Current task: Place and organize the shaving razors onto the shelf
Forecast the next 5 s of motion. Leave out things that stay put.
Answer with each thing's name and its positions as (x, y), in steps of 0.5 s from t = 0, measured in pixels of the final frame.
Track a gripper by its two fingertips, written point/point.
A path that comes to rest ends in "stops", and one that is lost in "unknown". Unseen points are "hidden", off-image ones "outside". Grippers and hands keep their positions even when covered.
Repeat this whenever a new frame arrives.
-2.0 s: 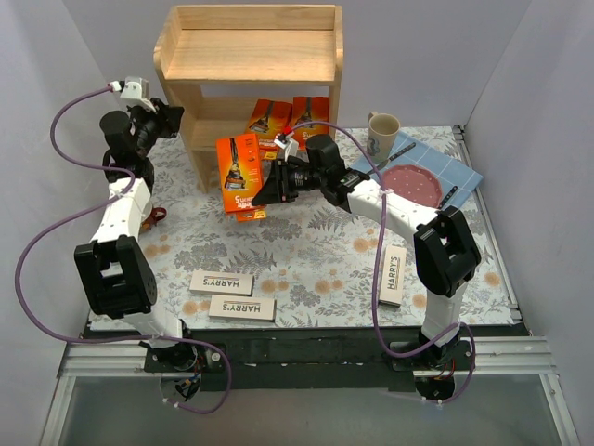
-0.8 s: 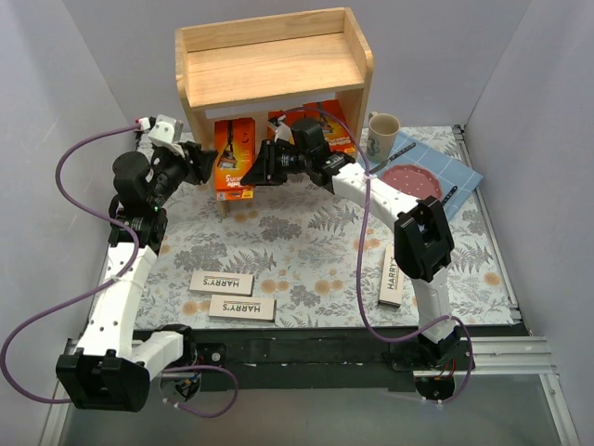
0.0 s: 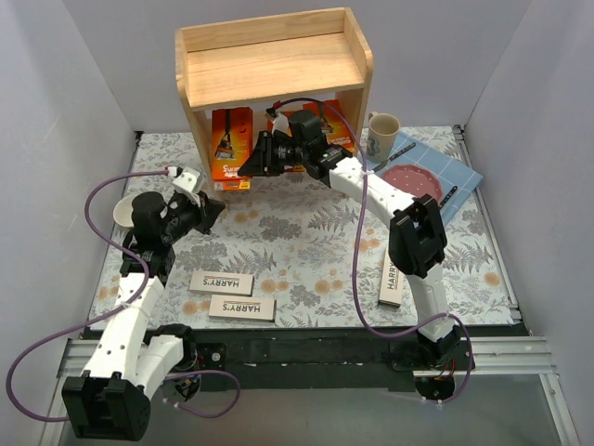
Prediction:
robot's left gripper: (224, 203)/(225, 204) (235, 204)/(237, 205) (238, 206)/(240, 206) (236, 203)/(237, 204) (235, 205)/(236, 206) (233, 205)/(235, 205) (231, 202)/(233, 203) (230, 201)/(231, 202) (227, 204)/(229, 205) (228, 201)/(232, 203) (242, 205)/(249, 210)
robot's right gripper: (240, 172)/(244, 173) (233, 160)/(244, 161) (233, 155)/(254, 155) (230, 157)/(252, 156) (226, 157)/(250, 155) (225, 158)/(250, 154) (224, 162)/(251, 151) (230, 159)/(256, 146) (227, 160)/(247, 151) (242, 170)/(267, 157) (282, 173)/(308, 158)

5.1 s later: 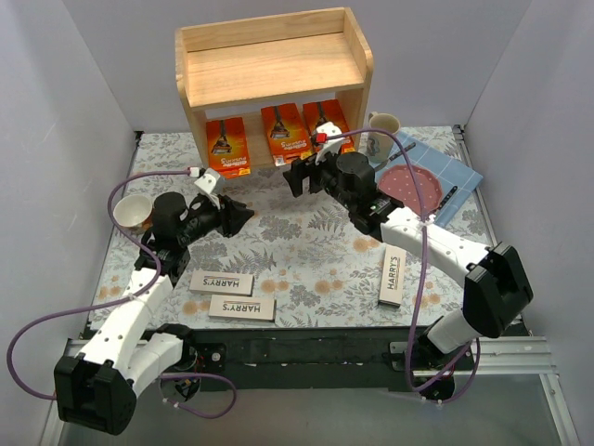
robot's left gripper: (246, 206)/(254, 211) (250, 205)/(257, 210) (244, 194)/(246, 195) (241, 194)/(243, 195) (241, 193)/(252, 198) (268, 164)/(285, 173) (264, 149)/(286, 149) (265, 148)/(285, 141) stops
robot's right gripper: (285, 171)/(311, 157) (284, 149)/(310, 137) (275, 148)/(298, 137) (270, 151)/(292, 141) (272, 156)/(293, 146) (291, 140)/(316, 133) (293, 143)/(315, 139) (290, 141)/(312, 138) (287, 137)/(309, 136) (285, 140)/(307, 138) (280, 149)/(303, 145)

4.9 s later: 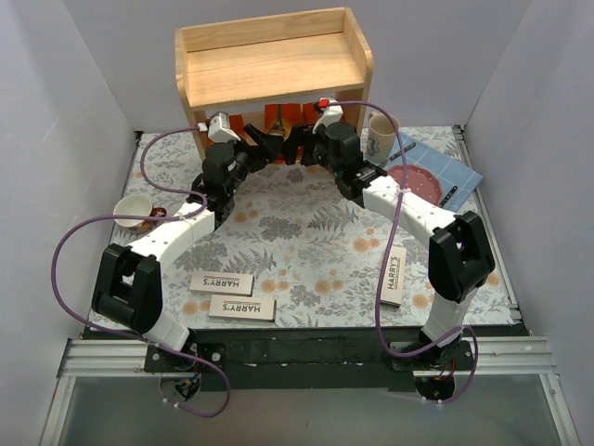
robot's left gripper: (264, 147)/(282, 138) (266, 150)/(283, 140) (262, 152)/(279, 142) (261, 153)/(278, 143) (259, 155)/(276, 145) (258, 156)/(276, 145) (252, 146)/(275, 137) (260, 149)/(283, 154) (221, 200)/(248, 221) (220, 245)/(242, 269) (218, 244)/(241, 266)
robot's right gripper: (279, 147)/(302, 143) (279, 148)/(302, 144) (277, 150)/(299, 146) (277, 153)/(298, 149) (276, 157)/(297, 153) (276, 158)/(297, 153) (278, 154)/(301, 149) (289, 146)/(313, 136) (357, 193)/(385, 179) (378, 250)/(406, 242) (377, 267)/(406, 263)

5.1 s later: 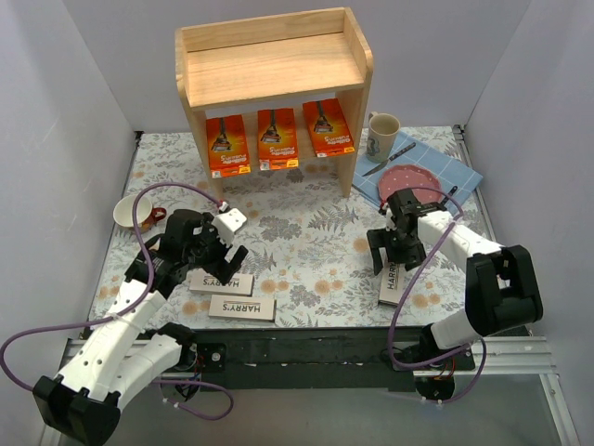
white Harry's box: (393, 276) (374, 245) (358, 127) (329, 70) (321, 61) (322, 61) (322, 61) (326, 60) (335, 58) (344, 56) (344, 53)
robot's left gripper: (218, 244)/(241, 266) (220, 236)/(243, 258) (231, 222)/(253, 246) (237, 217)/(259, 240) (240, 210)/(261, 230) (275, 60)/(279, 62) (294, 64)/(296, 64) (307, 53)/(309, 54) (320, 54)/(322, 54) (334, 59)/(337, 60) (329, 58)/(333, 59)
robot's right gripper: (376, 273)/(405, 269) (371, 262)/(385, 259) (343, 123)/(356, 113) (310, 73)/(325, 64) (307, 52)/(334, 42) (340, 31)/(377, 20) (366, 62)/(366, 62) (349, 86)/(349, 86) (343, 85)/(343, 85) (329, 92)/(329, 92) (339, 78)/(339, 78)

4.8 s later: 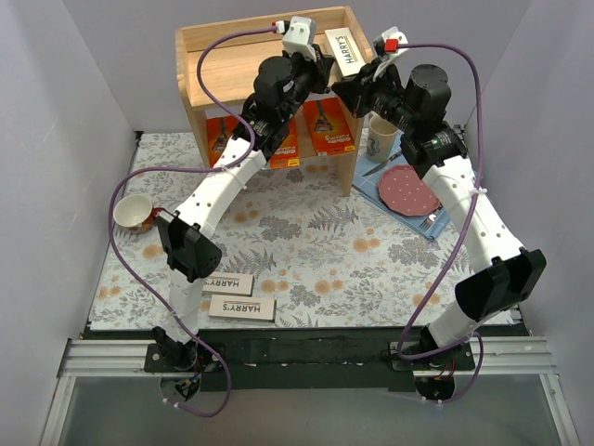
white Harry's box: (242, 308) (242, 308) (242, 308) (242, 308) (240, 306) (241, 303) (242, 300) (242, 301) (239, 251) (247, 129) (264, 42)
robot's left gripper: (332, 58)/(335, 59) (318, 65)/(323, 66) (235, 111)/(272, 132) (189, 231)/(222, 251) (176, 244)/(212, 261) (167, 239)/(206, 255) (166, 240)/(205, 254) (165, 240)/(204, 253) (168, 233)/(207, 245) (103, 152)/(154, 146) (150, 127)/(194, 128)
robot's right gripper: (334, 84)/(334, 84) (336, 75)/(336, 74) (313, 154)/(328, 134) (259, 281)/(258, 251) (256, 332)/(254, 302) (251, 319)/(254, 289) (259, 310)/(262, 281) (263, 313)/(261, 291) (262, 296)/(261, 276) (272, 126)/(286, 105) (263, 71)/(285, 60)

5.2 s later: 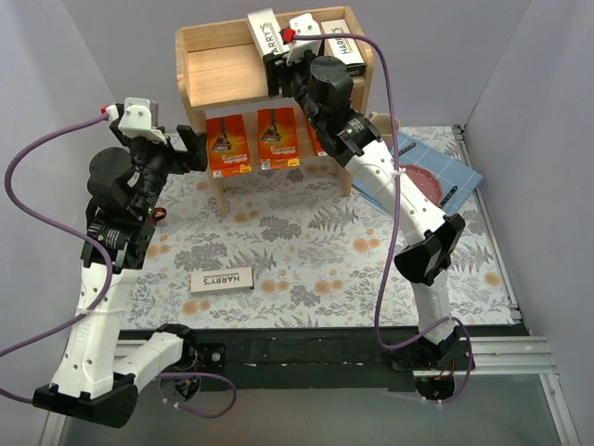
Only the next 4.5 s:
white Harry's box: (271, 45) (273, 52) (275, 58) stops
robot's left gripper: (164, 127)/(206, 130) (204, 74)/(234, 77) (243, 61)/(245, 61) (252, 62)/(254, 62) (254, 66)/(256, 66) (255, 68)/(257, 68) (255, 69)/(258, 69) (262, 72)/(265, 72) (246, 85)/(255, 85) (212, 166)/(241, 203)
robot's right gripper: (266, 64)/(296, 53) (275, 44)/(315, 29) (302, 33)/(302, 33) (289, 52)/(289, 52) (280, 63)/(280, 63) (294, 46)/(294, 46) (302, 54)/(302, 54) (293, 70)/(293, 70) (298, 74)/(298, 74) (312, 148)/(338, 126)

